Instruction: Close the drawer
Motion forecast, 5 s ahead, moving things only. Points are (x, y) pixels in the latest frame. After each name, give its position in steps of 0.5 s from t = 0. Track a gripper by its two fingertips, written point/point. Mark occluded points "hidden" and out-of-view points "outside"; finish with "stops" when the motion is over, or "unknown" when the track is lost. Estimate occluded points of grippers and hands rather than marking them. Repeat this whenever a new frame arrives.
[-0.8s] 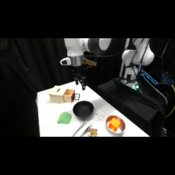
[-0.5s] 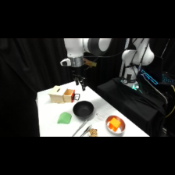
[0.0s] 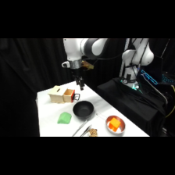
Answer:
wooden drawer with red front: (68, 96) (68, 96) (68, 96) (68, 96) (68, 96) (68, 96) (68, 95) (65, 95) (62, 95) (60, 95) (60, 95)
black robot gripper: (78, 84)/(82, 90) (80, 87)/(81, 93) (79, 90)/(79, 96) (78, 93)/(77, 99) (76, 96)/(75, 101) (75, 96)/(74, 102) (75, 96)/(73, 102) (72, 96)/(70, 101) (68, 95)/(66, 101) (66, 95)/(63, 100) (67, 91)/(65, 96)

